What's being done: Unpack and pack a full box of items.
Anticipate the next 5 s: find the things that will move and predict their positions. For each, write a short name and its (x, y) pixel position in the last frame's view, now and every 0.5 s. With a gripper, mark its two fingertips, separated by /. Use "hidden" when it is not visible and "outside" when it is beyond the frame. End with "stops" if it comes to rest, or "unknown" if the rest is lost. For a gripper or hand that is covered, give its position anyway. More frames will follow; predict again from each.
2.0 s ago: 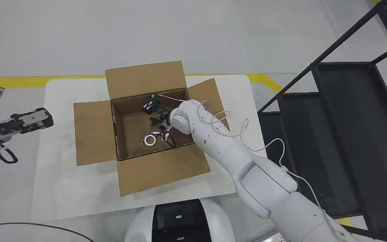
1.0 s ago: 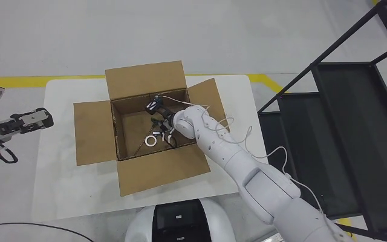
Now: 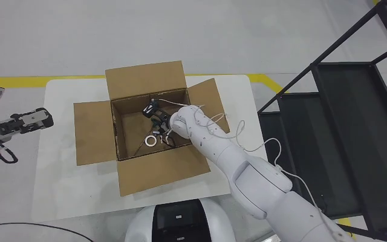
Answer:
green T-handle hex key: (147, 134) (146, 131) (148, 120) (151, 116) (154, 112) (154, 110) (190, 101) (238, 95) (250, 110) (243, 129) (241, 132)
robot's right gripper: (156, 129)/(163, 121) (160, 122)/(160, 122) (161, 111)/(161, 110) (166, 115)/(167, 114) (173, 100)/(174, 100) (173, 100)/(174, 100) (200, 94)/(201, 94) (256, 97)/(256, 97) (266, 117)/(266, 117) (252, 134)/(253, 135) (251, 135)/(251, 135)

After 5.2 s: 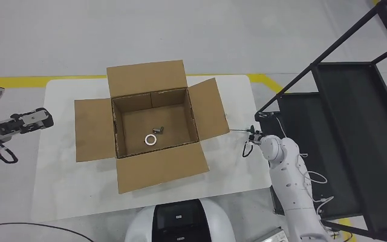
small metal bracket: (158, 131) (158, 131) (158, 131) (158, 131) (158, 131) (158, 131) (158, 131) hidden (158, 131) (157, 130) (152, 123)
robot's right gripper: (252, 135)/(253, 135) (244, 129)/(267, 133) (242, 95)/(262, 104) (195, 102)/(212, 94) (161, 125)/(184, 106) (157, 132)/(179, 111) (157, 132)/(179, 111) (147, 140)/(164, 114) (152, 138)/(161, 119) (155, 134)/(158, 128) (148, 121)/(148, 121)

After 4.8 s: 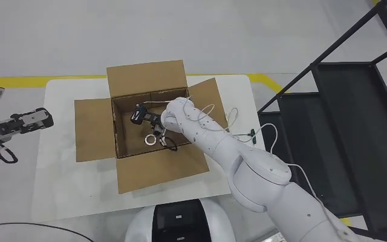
small metal bracket: (157, 130) (145, 111) (168, 107) (203, 99) (246, 114) (244, 146) (243, 147) (242, 148) (242, 149) (242, 149) hidden
robot's right gripper: (154, 129)/(154, 128) (145, 112)/(145, 111) (170, 108)/(170, 108) (202, 99)/(203, 99) (247, 113)/(247, 113) (243, 143)/(244, 144) (238, 146)/(239, 146) (230, 136)/(249, 145) (231, 102)/(256, 109) (184, 111)/(207, 98) (153, 131)/(177, 110)

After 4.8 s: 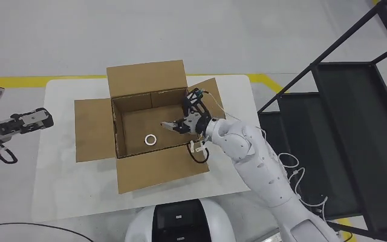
white tape roll: (151, 140) (151, 140) (151, 140) (151, 140) (151, 140) (151, 125) (151, 103) (157, 89) (157, 89) (150, 91) (153, 82)
robot's right gripper: (161, 126)/(184, 107) (146, 137)/(168, 112) (144, 141)/(157, 121) (149, 142)/(157, 127) (150, 141)/(154, 133) (150, 126)/(150, 125) (155, 96)/(155, 96) (158, 87)/(159, 86) (158, 87)/(159, 86) (150, 95)/(150, 95) (155, 74)/(155, 74)

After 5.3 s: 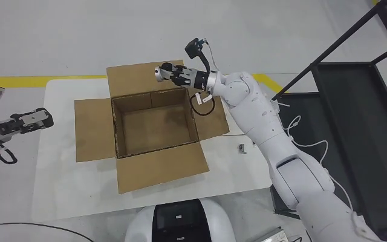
white tape roll: (159, 74) (159, 74) (167, 76) (189, 91) (218, 122) (247, 152) (243, 161) stops
robot's right gripper: (159, 71)/(159, 71) (159, 71)/(159, 71) (159, 72)/(160, 71) (198, 87)/(198, 87) (238, 117)/(238, 116) (248, 149)/(248, 149) (243, 166)/(243, 166) (239, 163)/(253, 156) (247, 144)/(266, 142) stops

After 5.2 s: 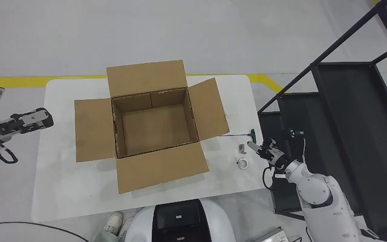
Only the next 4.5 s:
white tape roll: (242, 163) (242, 163) (242, 163) (242, 163) (242, 163) (242, 163) (242, 163) (242, 163) (245, 162) (252, 138)
robot's right gripper: (247, 143)/(265, 142) (247, 143)/(265, 142) (247, 143)/(265, 142) (247, 143)/(265, 142) (247, 144)/(265, 143) (240, 164)/(261, 159) (238, 164)/(255, 161) (242, 162)/(254, 161) (246, 162)/(247, 161) (261, 138)/(261, 138)

